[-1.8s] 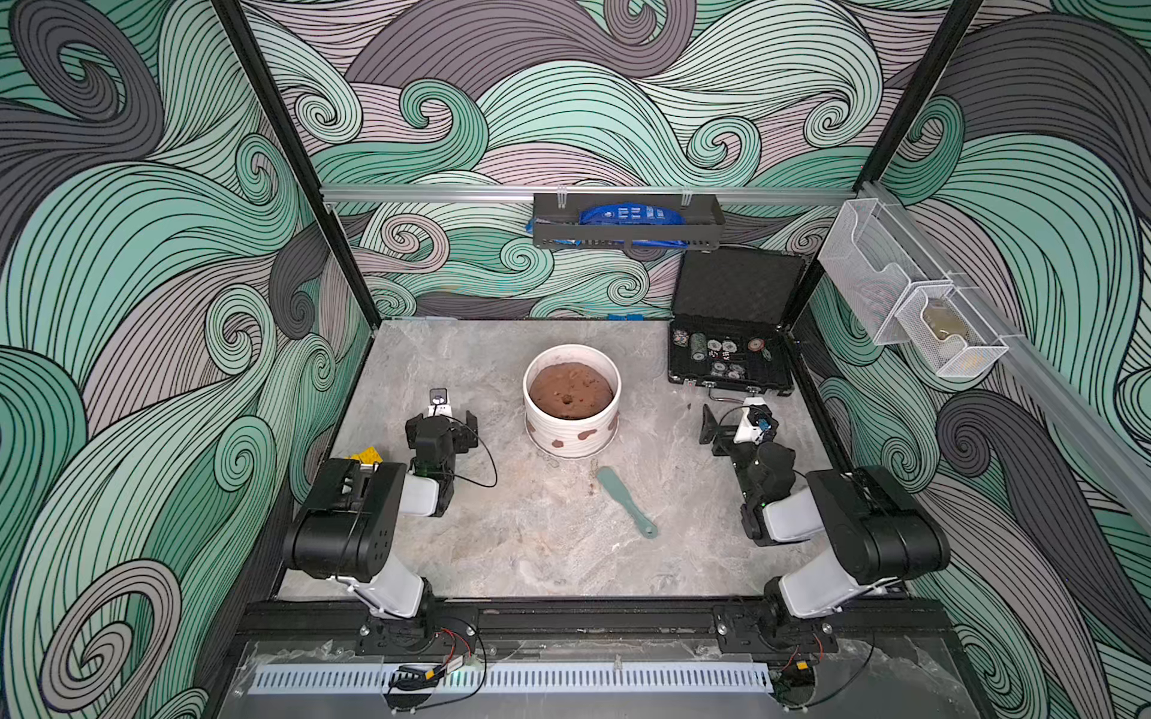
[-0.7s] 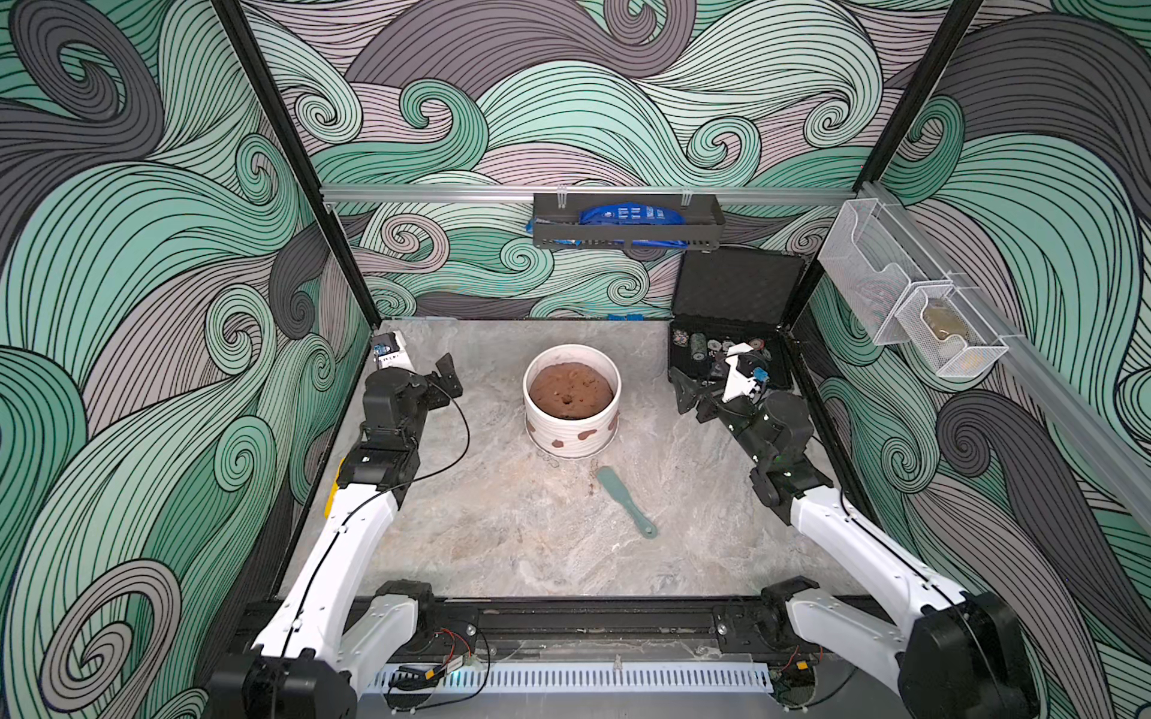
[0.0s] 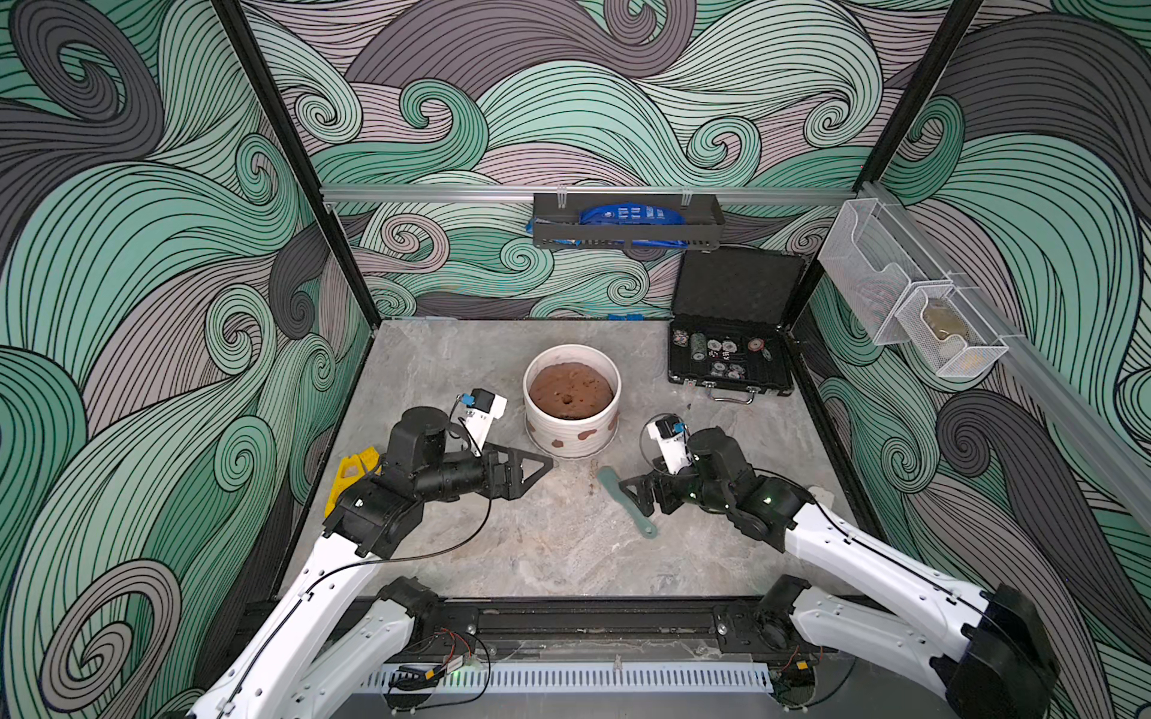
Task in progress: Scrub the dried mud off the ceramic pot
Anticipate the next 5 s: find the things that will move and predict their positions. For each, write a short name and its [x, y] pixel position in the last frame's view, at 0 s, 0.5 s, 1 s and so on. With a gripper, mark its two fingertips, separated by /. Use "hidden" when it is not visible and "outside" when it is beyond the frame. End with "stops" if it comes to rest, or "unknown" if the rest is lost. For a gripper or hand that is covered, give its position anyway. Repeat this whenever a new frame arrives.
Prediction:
teal scrub brush: [626, 500] [626, 500] [628, 498] [639, 480] [635, 449] [625, 430] [620, 429] [616, 429] [614, 425] [609, 415] [607, 411]
robot's left gripper: [522, 455]/[550, 462] [538, 479]/[566, 481] [548, 490]/[578, 492] [548, 490]/[579, 492] [558, 462]/[587, 458] [574, 415]/[603, 408] [594, 411]/[619, 406] [604, 413]/[616, 412] [602, 409]/[610, 408] [602, 390]/[608, 393] [604, 380]/[608, 387]
robot's right gripper: [621, 485]/[653, 463] [621, 525]/[646, 509] [624, 516]/[638, 509] [630, 503]/[637, 500] [630, 461]/[637, 457] [619, 450]/[624, 444] [614, 449]/[619, 442] [610, 450]/[615, 443] [607, 449]/[612, 442] [633, 445]/[636, 423] [625, 460]/[619, 438]

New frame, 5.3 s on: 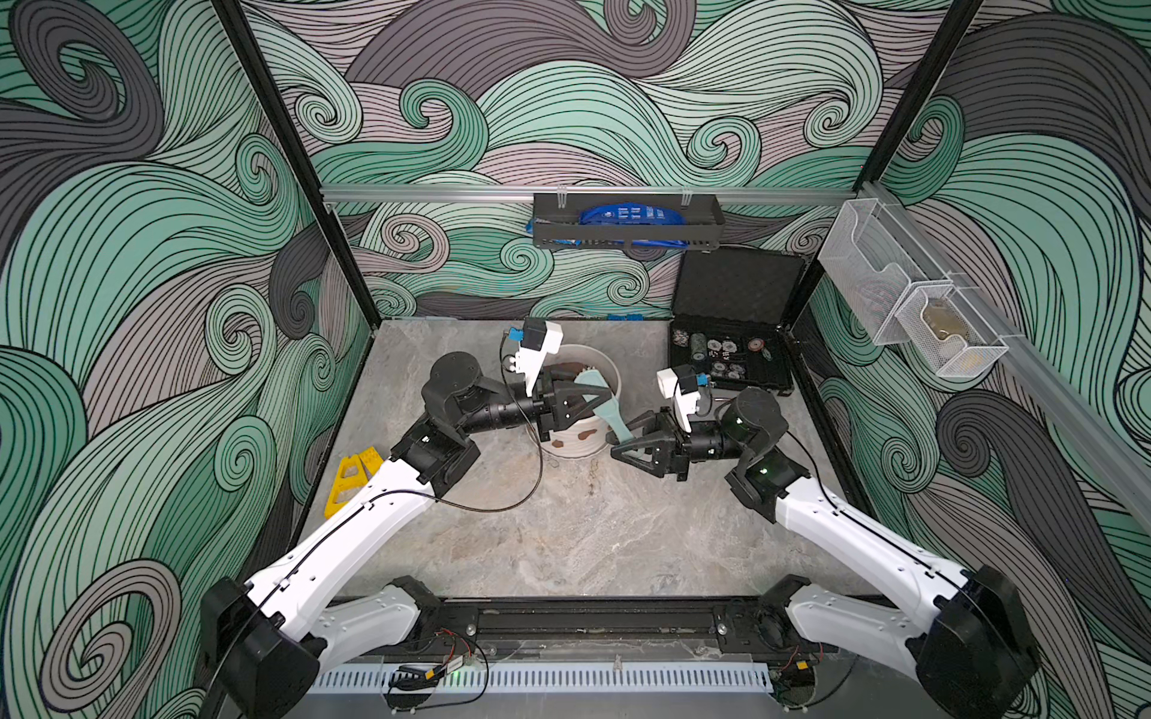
teal scrub brush: [608, 412] [607, 411] [605, 404] [597, 422] [604, 432] [607, 441] [601, 442] stops
robot's left gripper: [605, 383]/[608, 391] [605, 385]/[608, 394] [557, 363]/[578, 380] [509, 382]/[540, 373] [515, 400]/[541, 396] [523, 405]/[539, 404] [527, 401]/[536, 401] [524, 394]/[533, 396] [524, 394]/[534, 395] [526, 389]/[533, 390] [528, 385]/[534, 386]
robot's right gripper: [611, 452]/[607, 438] [606, 442]/[605, 441] [607, 425]/[607, 423] [609, 442]/[610, 440] [625, 450]/[625, 448] [625, 454]/[626, 452] [618, 457]/[619, 455] stops

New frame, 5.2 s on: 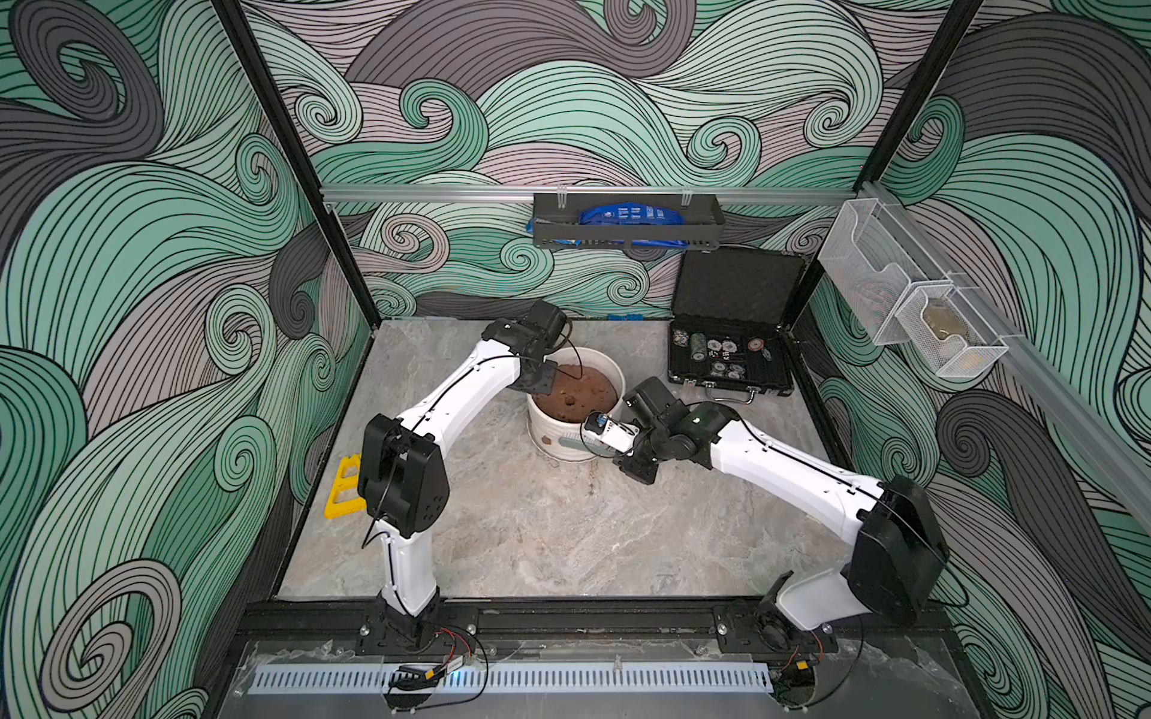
teal scrub brush: [595, 448] [593, 450] [596, 454] [604, 460] [605, 461] [606, 466] [604, 465] [601, 464] [602, 465] [602, 466] [594, 476]
small mud flake: [547, 440] [548, 457] [549, 467] stops
robot's left gripper: [528, 384]/[533, 386] [529, 382]/[534, 383] [533, 377]/[538, 379] [539, 372]/[543, 375] [540, 372]/[544, 374] [538, 372]/[546, 377] [521, 370]/[544, 379] [518, 409]/[550, 407] [524, 424]/[548, 418] [536, 418]/[542, 416] [532, 412]/[538, 411]
robot's right gripper: [616, 461]/[617, 459] [616, 482]/[616, 480] [614, 463]/[615, 461] [623, 474]/[624, 471] [628, 480]/[629, 478] [627, 483]/[628, 481] [624, 479]/[625, 476] [620, 480]/[620, 478] [621, 479]/[622, 477] [622, 482]/[622, 480] [612, 491]/[612, 489]

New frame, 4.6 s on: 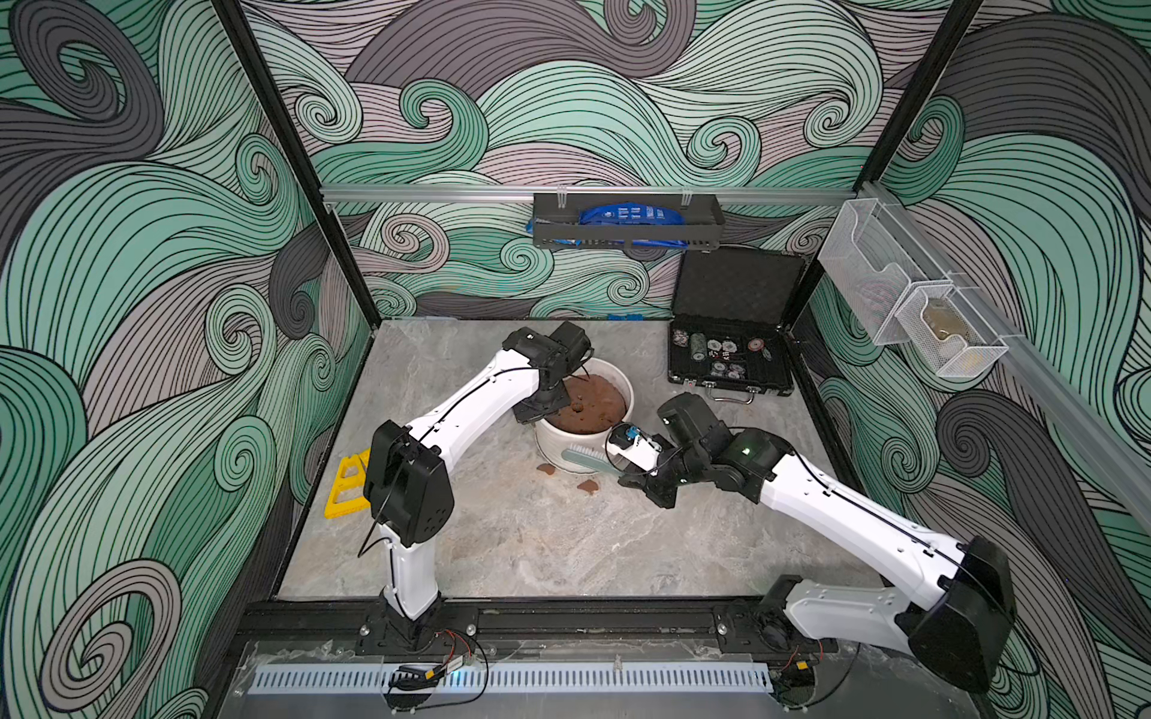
robot's left gripper: [535, 416]/[540, 414] [533, 409]/[538, 408] [537, 394]/[542, 394] [538, 390]/[544, 391] [540, 387]/[545, 388] [547, 378]/[551, 380] [550, 376]/[554, 378] [552, 375]/[557, 377] [551, 372]/[562, 378] [534, 362]/[565, 363] [518, 419]/[548, 408]
robot's right gripper: [620, 482]/[621, 480] [611, 493]/[611, 491] [609, 490]/[610, 488] [613, 490]/[614, 488] [615, 509]/[616, 507] [631, 482]/[632, 480] [635, 494]/[636, 492] [633, 513]/[633, 511] [629, 490]/[629, 488] [627, 477]/[627, 475] [628, 478]/[628, 476]

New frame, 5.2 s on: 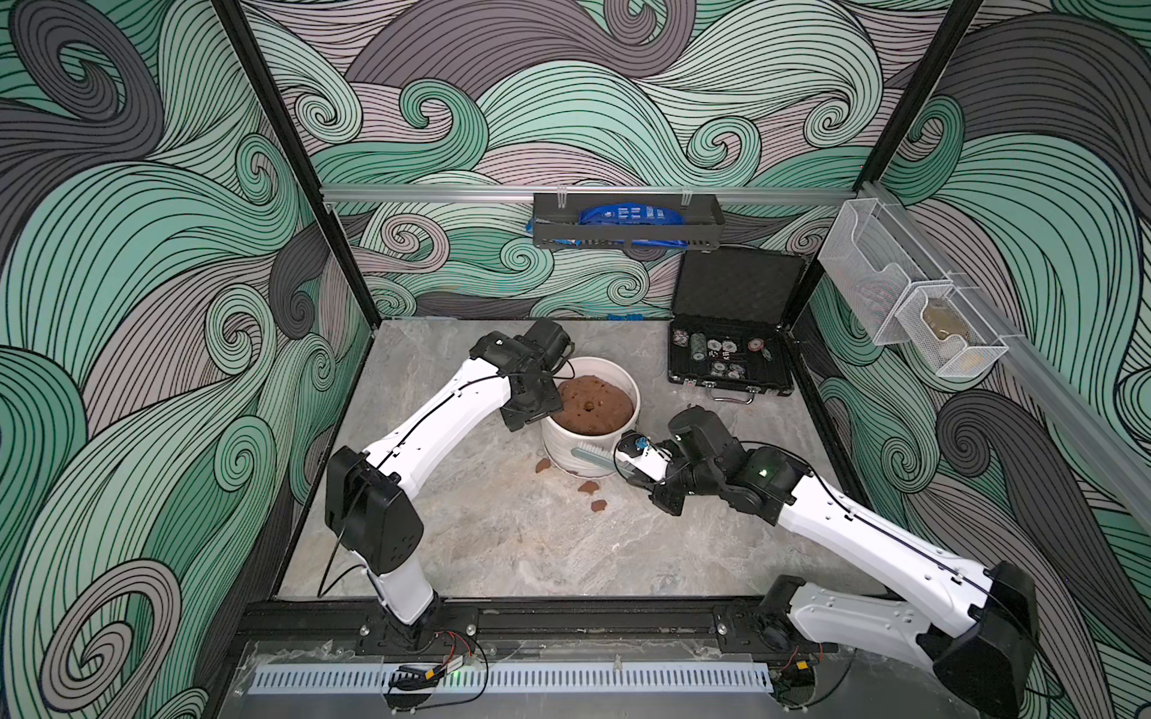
robot's left gripper: [523, 422]/[550, 410] [544, 429]/[558, 423] [548, 426]/[555, 422] [543, 411]/[548, 410] [545, 397]/[551, 397] [546, 395]/[551, 395] [545, 393]/[551, 394] [546, 386]/[552, 387] stops
robot's right gripper: [629, 481]/[630, 478] [631, 484]/[632, 482] [628, 486]/[629, 483] [624, 486]/[625, 484] [622, 483]/[623, 481] [621, 492]/[622, 490] [622, 499]/[622, 497] [632, 480]/[633, 477] [638, 478]/[638, 475] [641, 478]/[641, 476] [639, 505]/[640, 503]

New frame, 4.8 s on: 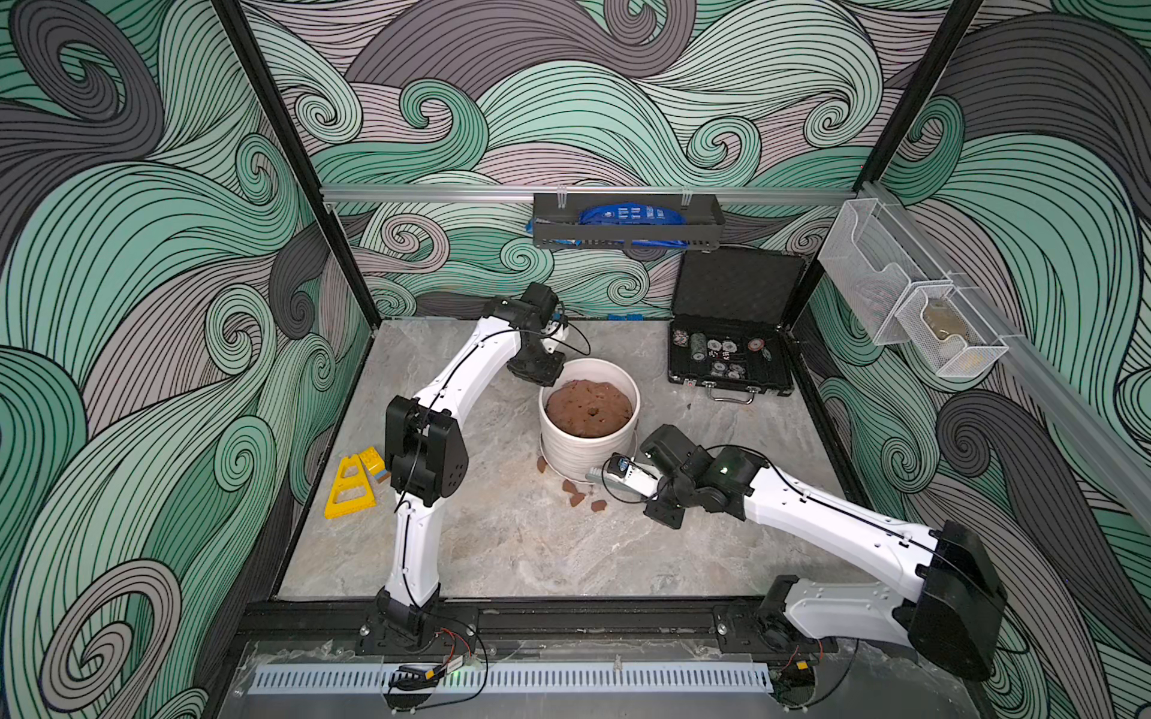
robot's left gripper: [547, 382]/[552, 384] [545, 371]/[562, 376] [516, 378]/[550, 376] [531, 417]/[560, 409] [542, 428]/[558, 423] [543, 426]/[551, 424] [543, 411]/[549, 411] [553, 399]/[559, 400] [554, 396]/[560, 397] [557, 392]/[562, 394] [562, 389]/[566, 391]

